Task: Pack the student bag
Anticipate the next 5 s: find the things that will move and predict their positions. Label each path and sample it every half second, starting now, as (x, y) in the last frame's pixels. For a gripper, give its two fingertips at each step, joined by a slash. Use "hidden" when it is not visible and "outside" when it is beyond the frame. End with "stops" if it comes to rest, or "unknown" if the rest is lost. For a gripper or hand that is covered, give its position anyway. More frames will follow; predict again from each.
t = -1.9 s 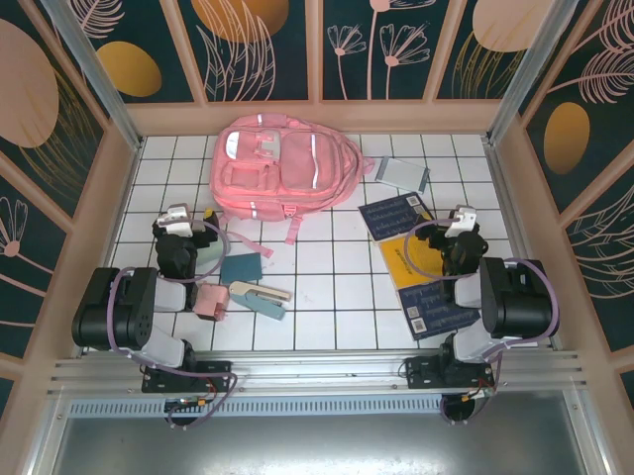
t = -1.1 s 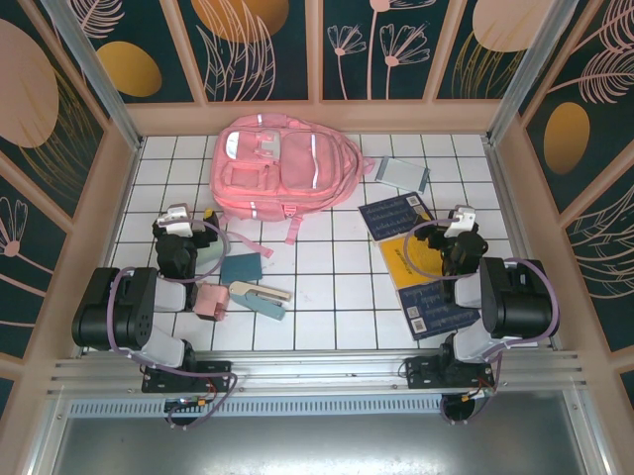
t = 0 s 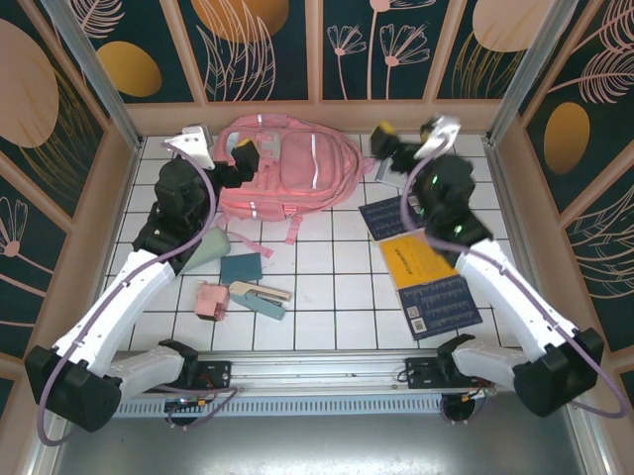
robot's left gripper: (209, 145)/(247, 141) (261, 152)/(291, 144) (306, 166)/(325, 162) (317, 170)/(330, 166) (325, 169)/(325, 169) (316, 152)/(316, 152) (311, 147)/(312, 147) (311, 145)/(311, 145) (309, 140)/(309, 140) stops
robot's right gripper: (384, 124)/(422, 129) (385, 157)/(410, 172) (392, 167)/(406, 177) (382, 175)/(394, 183) (376, 180)/(383, 184) (311, 215)/(318, 213) (296, 224)/(305, 219) (291, 218)/(302, 212) (286, 227)/(297, 219) (288, 220)/(298, 213) (291, 214)/(291, 214)

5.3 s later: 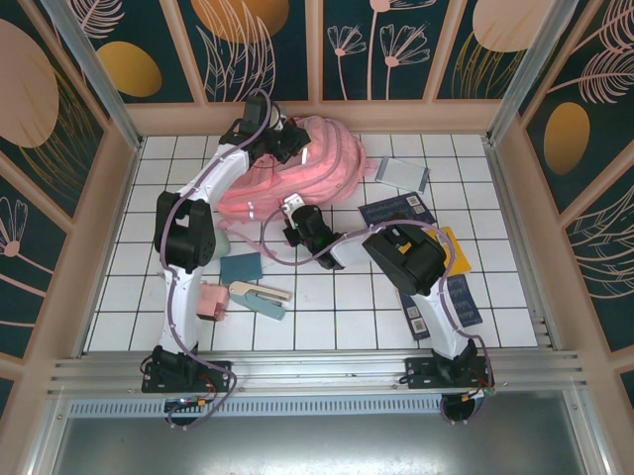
robot's left gripper: (308, 141)/(308, 141) (304, 143)/(304, 143) (304, 144)/(304, 144) (312, 145)/(312, 145) (314, 140)/(315, 140) (329, 146)/(338, 147) (246, 175)/(259, 166) (255, 217)/(261, 203) (265, 213)/(269, 200) (271, 200)/(271, 200) (267, 207)/(267, 206)
robot's right gripper: (292, 216)/(292, 216) (307, 214)/(307, 214) (333, 206)/(334, 206) (364, 180)/(364, 180) (363, 188)/(364, 188) (320, 226)/(321, 226) (297, 229)/(297, 229) (282, 226)/(282, 226) (278, 227)/(278, 227) (278, 228)/(278, 228) (292, 237)/(292, 237)

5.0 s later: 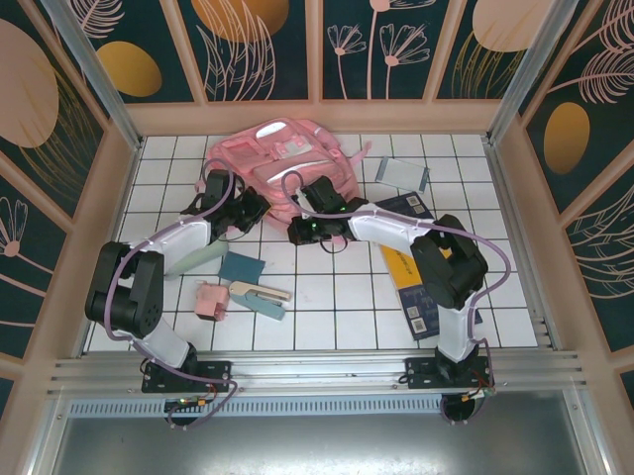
pink backpack: (284, 174) (284, 176) (287, 175) (292, 172) (297, 171) (298, 171) (292, 173) (287, 177) (284, 180) stops
robot's left gripper: (267, 207)/(267, 206) (265, 207)/(265, 207) (261, 203)/(262, 203) (259, 189)/(259, 189) (257, 169)/(257, 168) (278, 172)/(288, 168) (244, 202)/(258, 188) (257, 240)/(264, 220) (256, 236)/(260, 223) (258, 228)/(258, 228) (245, 226)/(245, 226)
robot's right gripper: (292, 237)/(292, 237) (319, 226)/(319, 226) (337, 220)/(337, 220) (348, 193)/(349, 193) (348, 195)/(349, 195) (323, 225)/(323, 225) (296, 225)/(297, 226) (270, 233)/(271, 233) (266, 238)/(266, 238) (268, 245)/(268, 245) (273, 248)/(273, 248)

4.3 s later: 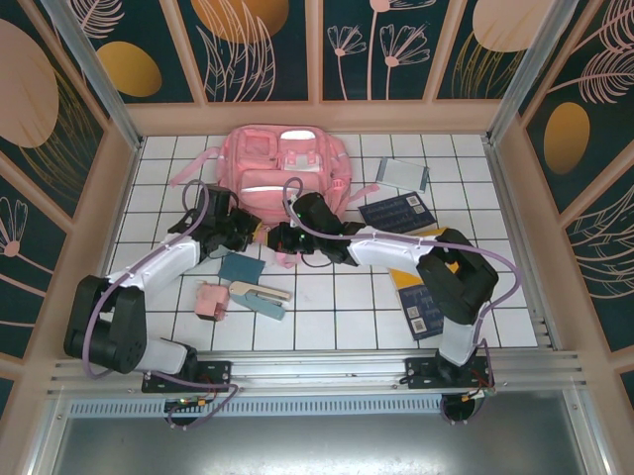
pink backpack: (282, 182) (281, 183) (280, 185) (279, 186) (281, 185) (283, 183) (292, 181) (294, 182) (297, 182) (298, 180) (298, 177)
robot's left gripper: (257, 228)/(258, 224) (252, 227)/(252, 227) (242, 227)/(243, 227) (242, 226)/(243, 226) (240, 225)/(240, 225) (243, 223)/(243, 222) (279, 222)/(279, 222) (286, 208)/(303, 206) (290, 191)/(310, 207) (290, 195)/(306, 216) (303, 200)/(303, 201)
robot's right gripper: (267, 241)/(267, 241) (271, 246)/(271, 246) (290, 250)/(290, 250) (315, 238)/(315, 238) (342, 226)/(342, 226) (354, 198)/(354, 198) (359, 183)/(385, 193) (374, 179)/(403, 191) (367, 193)/(391, 202) (364, 206)/(386, 214) (369, 202)/(389, 208)

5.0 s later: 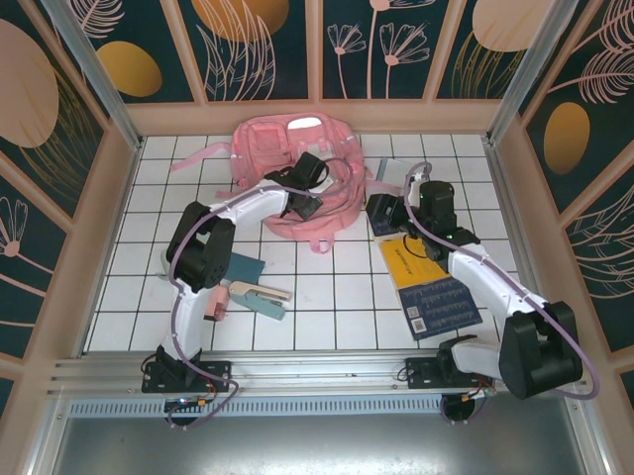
pink backpack: (298, 177) (294, 176) (291, 175) (289, 175) (289, 177) (285, 177) (275, 179) (269, 179) stops
dark blue book: (401, 217) (401, 217) (401, 217) (401, 217) (401, 217) (398, 217) (377, 220) (373, 221) (372, 222) (372, 218) (374, 210)
robot's left gripper: (303, 200)/(303, 201) (300, 170)/(300, 170) (292, 149)/(292, 149) (276, 137)/(276, 137) (294, 156)/(294, 156) (299, 166)/(299, 166) (283, 169)/(295, 163) (337, 194)/(346, 191) (338, 218)/(351, 213) (342, 220)/(353, 216) (334, 216)/(347, 211)
robot's right gripper: (369, 201)/(389, 208) (364, 203)/(384, 212) (346, 182)/(363, 192) (352, 154)/(377, 164) (423, 192)/(446, 209) (409, 202)/(430, 218) (394, 207)/(409, 223) (392, 207)/(406, 223) (391, 208)/(405, 224) (387, 205)/(395, 216) (393, 213)/(394, 214)

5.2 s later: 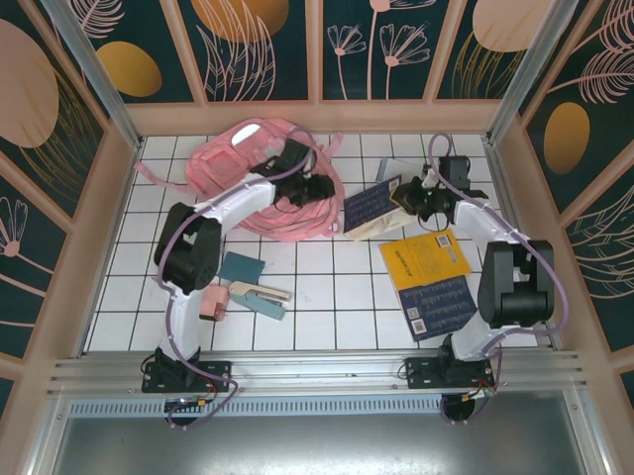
dark blue book: (375, 206) (370, 192) (365, 178) (362, 169) (362, 163) (365, 166) (359, 155) (361, 152) (368, 160) (406, 181) (406, 196)
robot's left gripper: (314, 197)/(329, 192) (312, 158)/(328, 152) (330, 173)/(335, 169) (329, 169)/(329, 168) (329, 164)/(329, 163) (329, 166)/(329, 166) (323, 159)/(323, 159) (327, 157)/(327, 156) (328, 168)/(327, 163) (297, 153)/(318, 151) (285, 201)/(304, 206)
robot's right gripper: (392, 198)/(393, 199) (384, 163)/(385, 164) (379, 169)/(379, 170) (391, 167)/(392, 168) (391, 161)/(398, 172) (405, 158)/(425, 175) (384, 174)/(393, 192) (367, 157)/(370, 173) (366, 162)/(366, 163) (408, 179)/(409, 181) (408, 203)/(410, 205)

